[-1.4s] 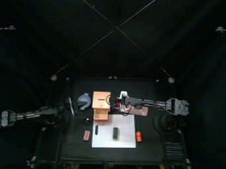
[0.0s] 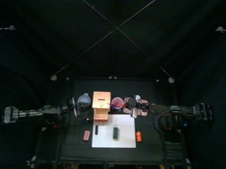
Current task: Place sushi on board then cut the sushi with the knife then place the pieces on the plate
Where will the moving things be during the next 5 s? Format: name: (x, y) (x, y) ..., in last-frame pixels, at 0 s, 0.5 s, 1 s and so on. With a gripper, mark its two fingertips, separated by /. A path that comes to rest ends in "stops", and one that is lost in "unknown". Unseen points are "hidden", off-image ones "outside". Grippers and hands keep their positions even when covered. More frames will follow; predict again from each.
red plastic knife: (117, 105) (115, 108) (113, 110) (114, 112) (115, 113) (117, 114) (118, 114) (118, 114) (118, 114) (117, 117) (115, 120)
left gripper: (89, 103)/(90, 104) (94, 105)/(96, 109) (100, 107)/(101, 113) (102, 110)/(103, 117) (102, 115)/(103, 122) (102, 120)/(103, 126) (104, 121)/(104, 127) (103, 117)/(103, 123) (101, 115)/(101, 122) (103, 116)/(103, 123) (104, 117)/(104, 123)
right gripper: (124, 104)/(123, 106) (122, 106)/(121, 108) (120, 109)/(120, 110) (120, 110)/(120, 112) (122, 112)/(122, 113) (125, 113)/(125, 114) (125, 113)/(125, 115) (125, 113)/(125, 115) (125, 113)/(125, 115) (124, 115)/(124, 117) (123, 117)/(123, 119)

